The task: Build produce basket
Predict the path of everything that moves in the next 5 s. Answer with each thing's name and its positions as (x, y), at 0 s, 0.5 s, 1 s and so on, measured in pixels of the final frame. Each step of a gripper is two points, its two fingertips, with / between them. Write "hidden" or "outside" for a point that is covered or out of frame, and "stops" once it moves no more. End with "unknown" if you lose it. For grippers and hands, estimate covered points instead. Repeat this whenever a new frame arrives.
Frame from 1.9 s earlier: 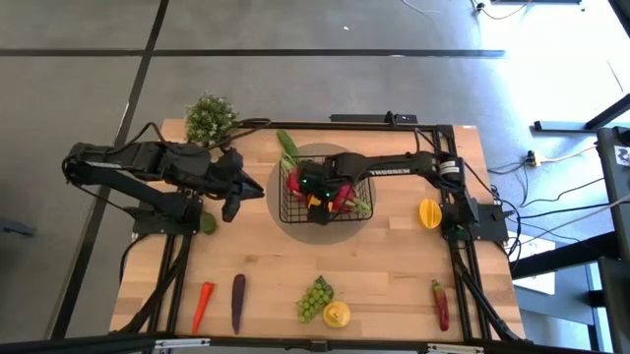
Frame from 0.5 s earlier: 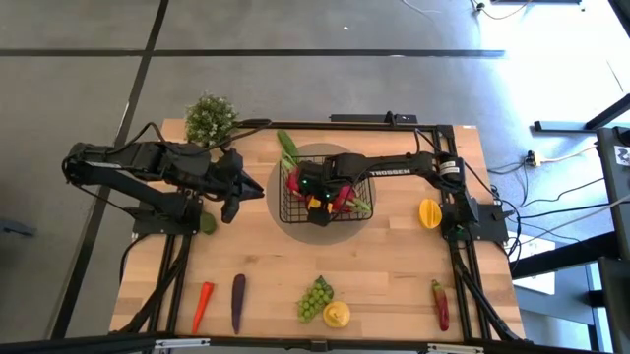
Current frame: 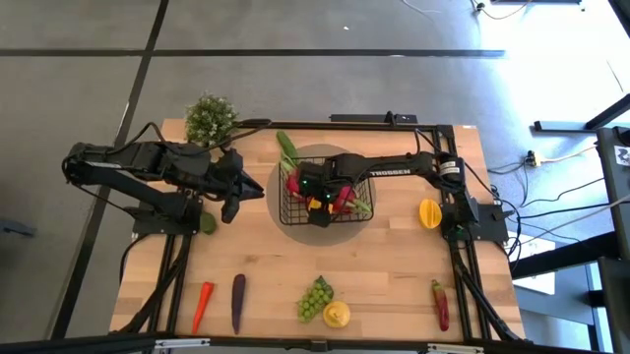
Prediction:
robot's right gripper: (314, 219)/(318, 201) (312, 221)/(318, 200) (311, 213)/(319, 190) (335, 255)/(336, 228) (340, 289)/(339, 260) (344, 296)/(341, 265) (338, 302)/(336, 271) (327, 321)/(327, 290) (330, 326)/(334, 297) (331, 329)/(338, 301) (332, 326)/(338, 304)

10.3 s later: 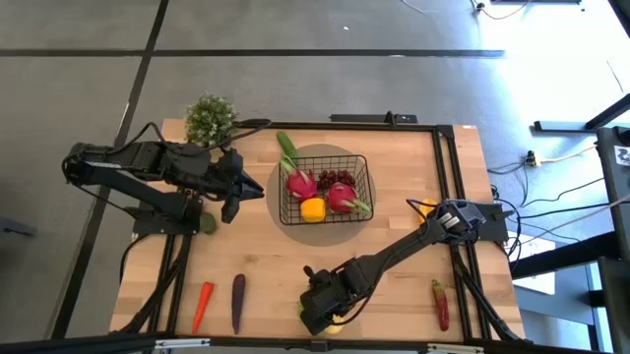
pale yellow round fruit: (332, 322) (332, 322) (332, 322) (331, 321) (330, 321) (330, 323) (338, 313) (342, 289) (329, 257) (312, 224) (295, 191)
robot's right gripper: (324, 322)/(334, 314) (325, 321)/(335, 314) (326, 321)/(333, 316) (325, 319)/(331, 315) (326, 317)/(329, 315) (324, 312)/(325, 312) (335, 309)/(335, 309) (344, 285)/(344, 285) (338, 250)/(338, 250) (312, 210)/(312, 210) (305, 185)/(305, 185)

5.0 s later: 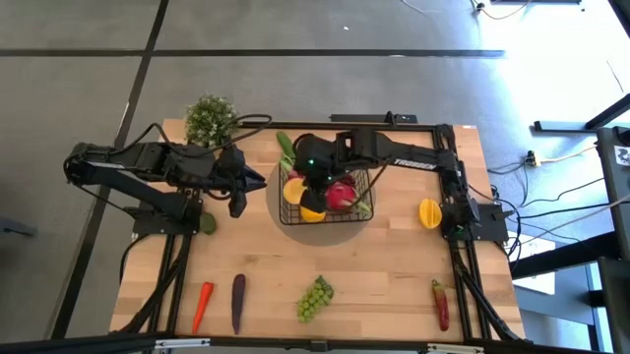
pale yellow round fruit: (295, 191) (296, 208) stops
robot's left gripper: (266, 180)/(267, 184) (266, 180)/(267, 184) (266, 180)/(267, 184) (266, 180)/(267, 184) (265, 181)/(266, 185) (263, 194)/(263, 198) (251, 208)/(252, 211) (239, 241)/(242, 243) (231, 263)/(235, 265) (216, 286)/(221, 288) (228, 305)/(232, 307)
robot's right gripper: (305, 185)/(305, 185) (298, 201)/(298, 201) (301, 206)/(301, 206) (300, 207)/(301, 201) (307, 195)/(309, 188) (340, 180)/(344, 173) (371, 191)/(376, 184) (375, 215)/(379, 207) (371, 242)/(370, 233) stops

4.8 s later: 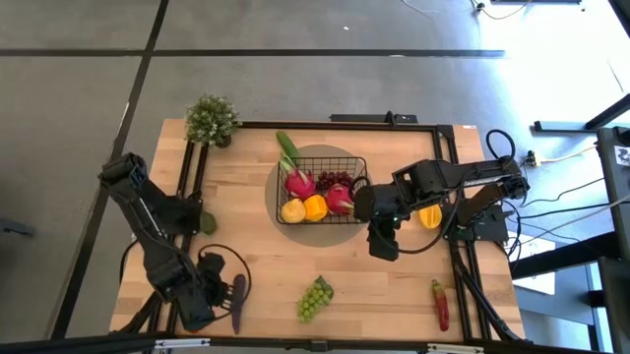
purple carrot: (237, 301) (237, 301) (237, 301) (237, 301) (237, 301) (237, 301) hidden hidden (244, 294) (261, 261) (289, 209)
robot's left gripper: (221, 296)/(225, 298) (225, 308)/(230, 309) (230, 305)/(235, 305) (231, 302)/(240, 302) (232, 301)/(244, 303) (232, 302)/(244, 304) (234, 299)/(245, 301) (237, 296)/(247, 298) (242, 294)/(248, 296) (266, 260)/(270, 264) (298, 206)/(302, 211)
robot's right gripper: (369, 241)/(370, 232) (368, 241)/(369, 232) (363, 242)/(364, 233) (362, 242)/(362, 233) (359, 242)/(359, 234) (358, 242)/(359, 234) (358, 242)/(359, 234) (358, 242)/(359, 234) (358, 242)/(359, 234) (358, 243)/(358, 234) (344, 230)/(344, 221)

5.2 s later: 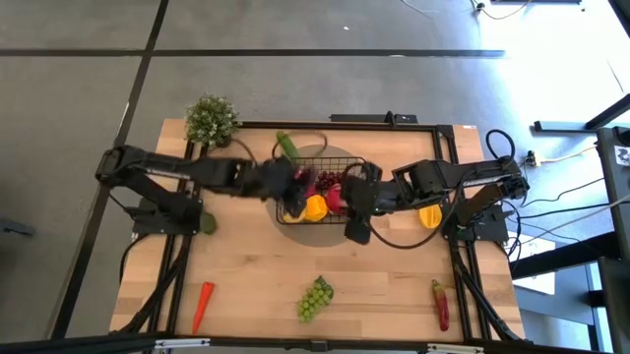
purple carrot: (300, 188) (318, 158) (327, 161) (328, 166) (327, 166) (329, 167) (333, 174) (337, 180) stops
robot's left gripper: (305, 185)/(309, 190) (324, 157)/(328, 161) (338, 162)/(341, 166) (331, 165)/(335, 169) (330, 165)/(335, 169) (330, 165)/(335, 171) (328, 166)/(334, 172) (322, 159)/(328, 167) (276, 189)/(283, 195) (231, 235)/(241, 240) (203, 264)/(213, 269)
robot's right gripper: (340, 209)/(342, 200) (351, 169)/(357, 160) (357, 158)/(362, 149) (357, 157)/(362, 148) (357, 157)/(362, 148) (357, 157)/(362, 148) (357, 157)/(362, 148) (357, 161)/(361, 151) (356, 166)/(360, 156) (355, 171)/(359, 162) (354, 178)/(357, 169)

